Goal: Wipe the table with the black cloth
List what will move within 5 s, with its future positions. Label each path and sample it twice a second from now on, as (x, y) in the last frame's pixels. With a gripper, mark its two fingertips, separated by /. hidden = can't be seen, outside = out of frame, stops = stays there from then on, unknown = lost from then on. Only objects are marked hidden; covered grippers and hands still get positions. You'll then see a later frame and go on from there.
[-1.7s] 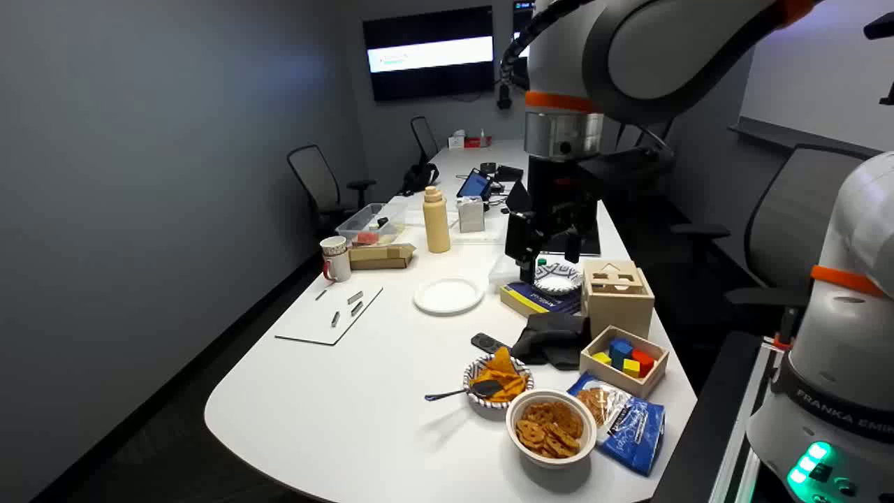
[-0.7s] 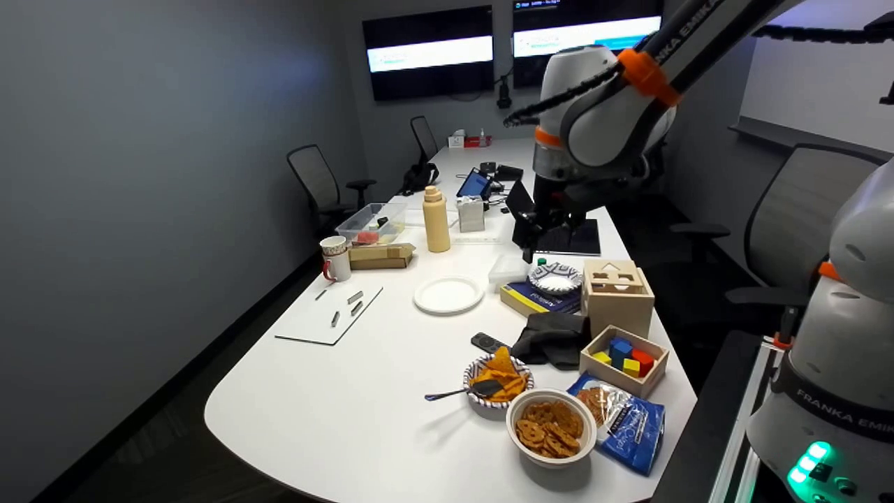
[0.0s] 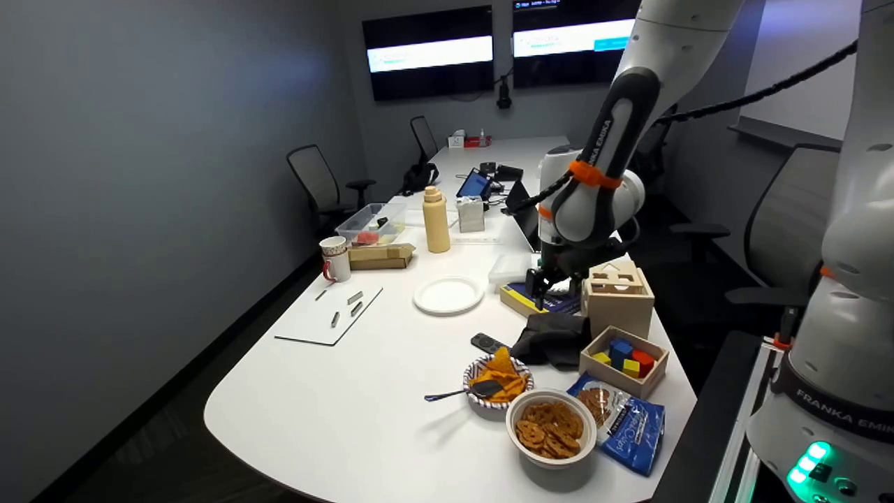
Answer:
black cloth: (552, 340) (552, 340) (552, 340) (553, 341) (556, 342) (548, 337) (537, 332) (525, 328) (513, 325) (501, 327) (499, 330)
gripper: (570, 296)/(539, 308) (558, 314)/(527, 326) (564, 326)/(533, 337) (564, 334)/(536, 344) (555, 342)/(544, 345) (544, 334)/(542, 335) (524, 317)/(521, 317) (508, 313)/(505, 314) (506, 316)/(503, 317) (498, 317)/(495, 318) (495, 328)/(492, 329)

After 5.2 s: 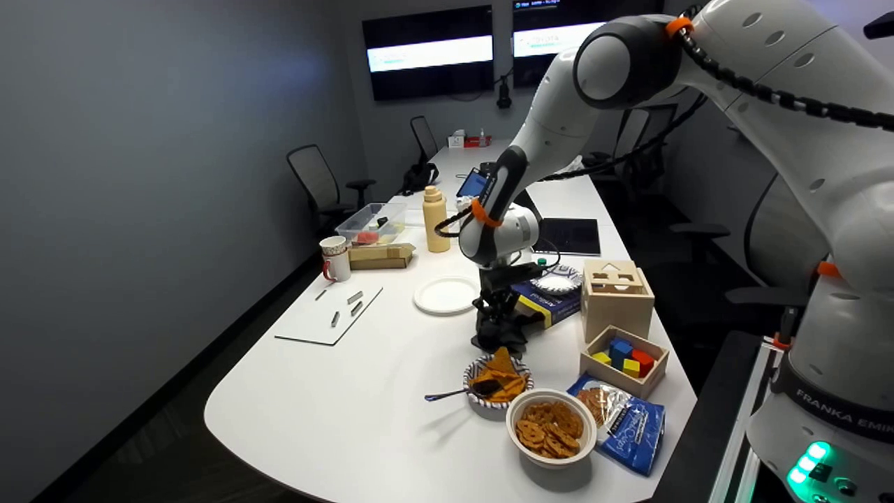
black cloth: (501, 331) (519, 321) (525, 322) (532, 325) (538, 327) (528, 340) (535, 347) (545, 345) (546, 349) (548, 356) (551, 348)
gripper: (502, 328)/(499, 329) (522, 319)/(519, 319) (506, 326)/(503, 326) (531, 332)/(528, 332) (540, 323)/(537, 324) (525, 337)/(522, 338) (535, 350)/(533, 351) (550, 340)/(547, 341) (545, 347)/(541, 348) (556, 358)/(553, 359) (554, 341)/(551, 342)

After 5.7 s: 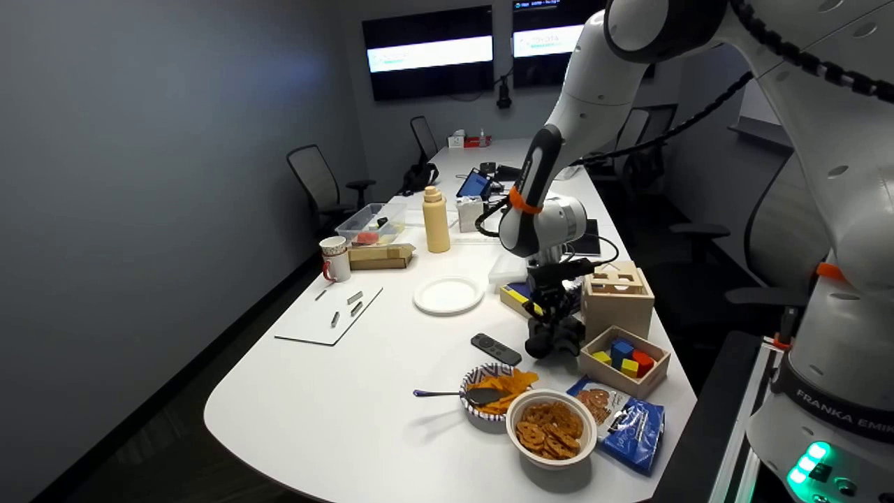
black cloth: (555, 337) (548, 350) (542, 347) (536, 341) (522, 335) (506, 330) (499, 329) (498, 330) (497, 331) (508, 329) (520, 327)
black remote control: (496, 349) (496, 349) (495, 349) (495, 349) (490, 348) (484, 346) (480, 346) (476, 347) stops
gripper: (557, 334)/(554, 335) (552, 349)/(549, 350) (532, 345)/(529, 346) (538, 336)/(535, 337) (528, 344)/(525, 346) (502, 327)/(499, 328) (515, 321)/(512, 322) (513, 332)/(510, 333) (500, 329)/(497, 330) (517, 316)/(514, 317) (524, 312)/(509, 320)

